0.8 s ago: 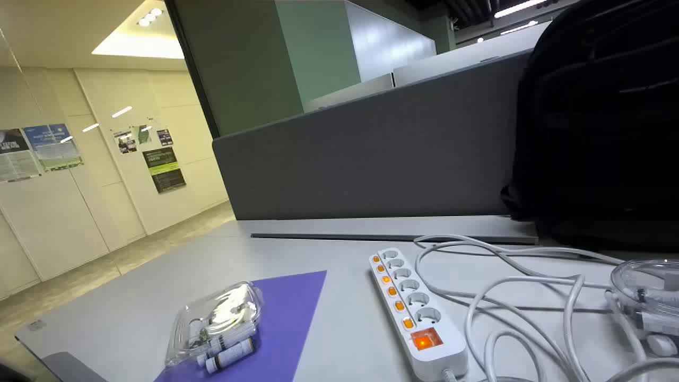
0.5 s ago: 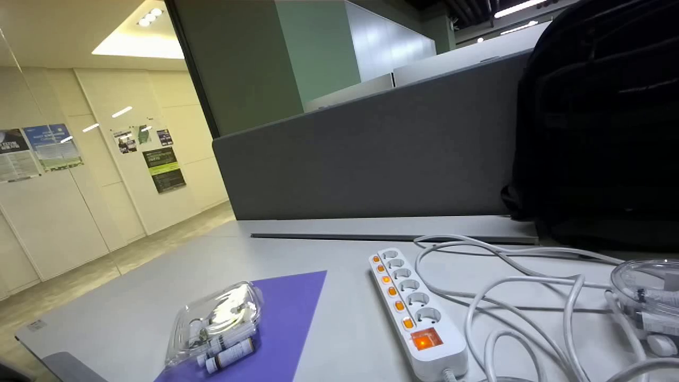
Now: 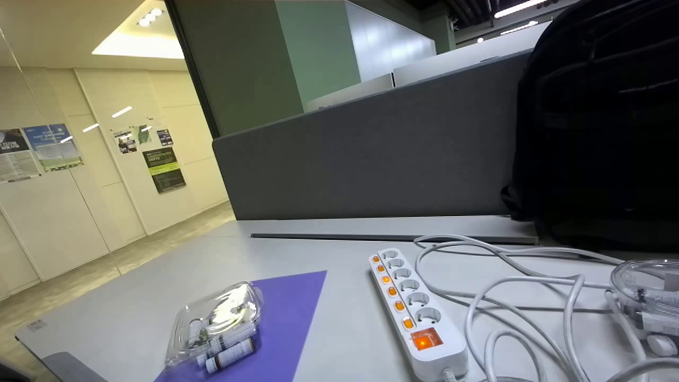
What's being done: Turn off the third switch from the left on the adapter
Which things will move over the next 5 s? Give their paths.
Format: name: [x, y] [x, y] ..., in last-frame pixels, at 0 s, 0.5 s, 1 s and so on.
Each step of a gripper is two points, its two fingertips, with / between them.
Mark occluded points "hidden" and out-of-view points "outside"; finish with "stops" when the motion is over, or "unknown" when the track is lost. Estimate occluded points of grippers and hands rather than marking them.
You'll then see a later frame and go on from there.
gripper: outside outside outside/[270, 32] [407, 78]/[342, 108] [423, 153]/[369, 165] [403, 197]/[381, 201] [387, 217]/[387, 218] [388, 219]/[387, 219] [389, 234]/[389, 234] [390, 259]/[390, 259] [383, 273]/[383, 274]

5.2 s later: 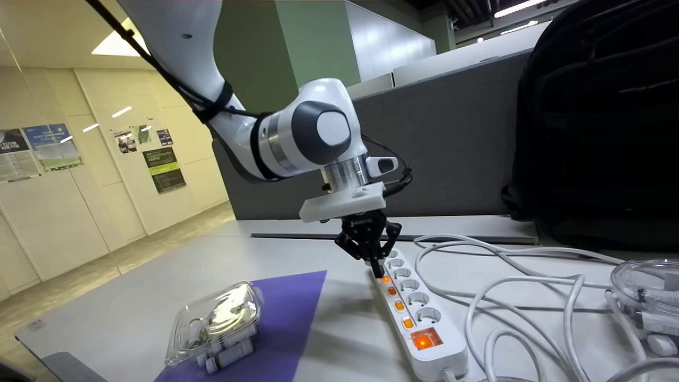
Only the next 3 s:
gripper: [381, 275]/[381, 275] [386, 274]/[386, 274] [389, 278]/[389, 278] [387, 278]/[387, 278] [394, 275]/[393, 275] [396, 272]/[396, 272] [378, 262]/[378, 262]

